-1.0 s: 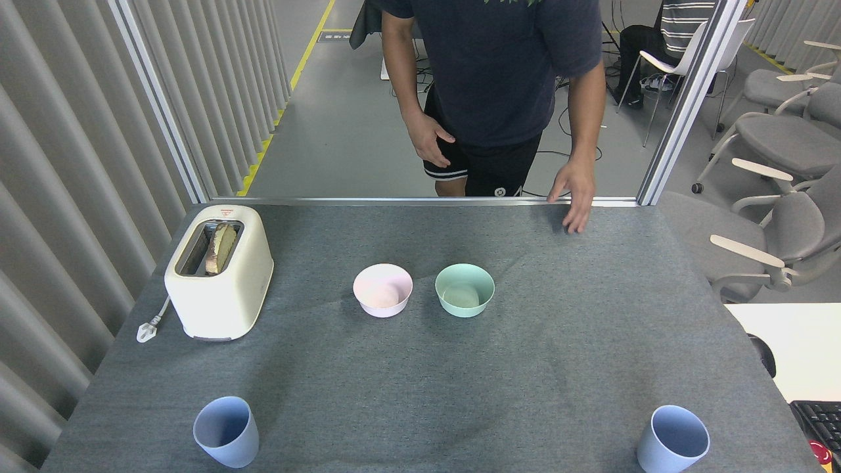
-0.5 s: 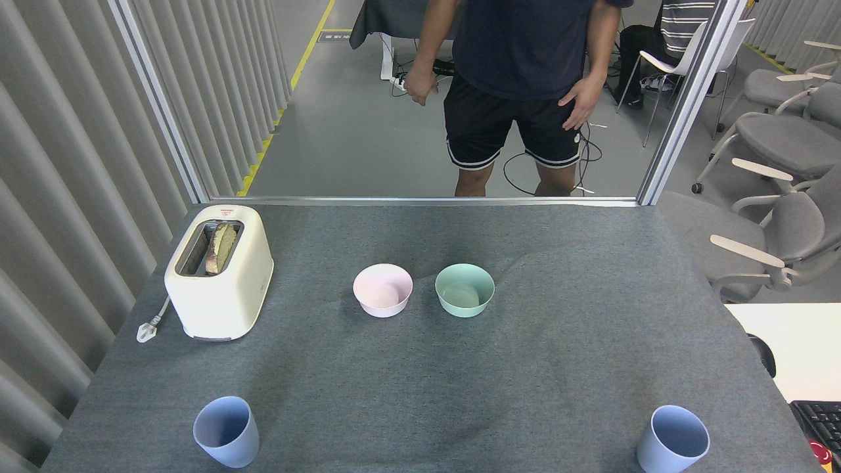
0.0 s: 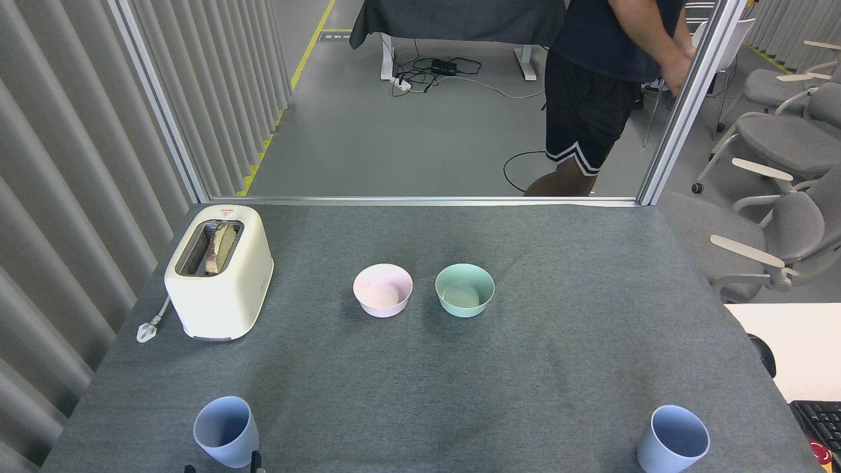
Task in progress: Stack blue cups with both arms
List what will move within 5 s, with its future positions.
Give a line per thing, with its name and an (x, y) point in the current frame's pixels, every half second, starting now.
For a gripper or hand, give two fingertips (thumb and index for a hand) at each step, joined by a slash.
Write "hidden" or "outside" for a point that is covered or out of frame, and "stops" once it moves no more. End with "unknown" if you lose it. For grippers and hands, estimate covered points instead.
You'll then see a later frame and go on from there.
blue cup: (226, 431) (226, 431) (229, 426) (310, 415) (398, 422) (411, 411) stops
left gripper: (188, 466)/(256, 453) (200, 451)/(265, 439) (204, 437)/(262, 422) (285, 425)/(342, 413) (371, 425)/(425, 426) (384, 411)/(437, 417) (377, 398)/(436, 413) (346, 454)/(412, 465) outside outside outside
hand on the left: (689, 87)/(678, 97) (711, 147)/(703, 164) (755, 235)/(757, 255) outside (753, 258)/(769, 275) (769, 237)/(777, 251) (800, 200)/(811, 214) (809, 189)/(818, 202) (814, 199)/(818, 215) (808, 194)/(805, 210) (794, 168)/(782, 182)
hand on the right: (692, 50)/(689, 63) outside outside (800, 225)/(796, 243) (819, 183)/(822, 193) outside outside outside outside outside outside

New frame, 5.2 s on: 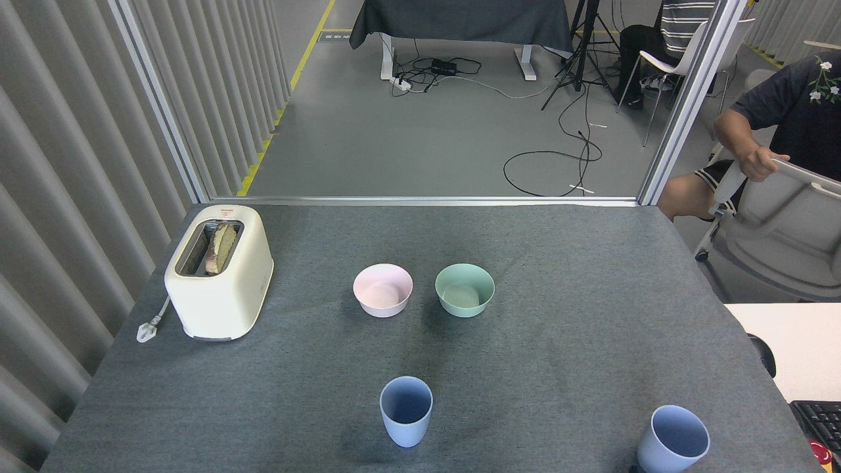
blue cup: (674, 439) (674, 439) (674, 439) (622, 390) (434, 331) (398, 360) (403, 371) (405, 375) (406, 384) (406, 393) (406, 393)
gray office chair: (783, 236) (801, 226) (812, 223) (814, 223) (815, 223) (815, 223) (815, 224) (811, 225) (787, 224) (743, 214) (710, 205)
right gripper: (632, 468)/(699, 472) (635, 448)/(700, 459) (639, 434)/(698, 447) (586, 388)/(648, 398) (405, 340)/(463, 335) (371, 370)/(430, 358) (375, 382)/(434, 370) (376, 385)/(435, 374) (376, 374)/(438, 358) (442, 381)/(506, 366) (543, 420)/(606, 418)
hand on the left: (788, 158)/(774, 171) (803, 141)/(791, 151) (820, 139)/(807, 151) (823, 141)/(809, 152) (824, 142)/(809, 152) (824, 142)/(809, 152) (824, 141)/(810, 152) (821, 141)/(807, 153) (784, 145)/(774, 158) (720, 142)/(712, 156) (664, 133)/(657, 148)

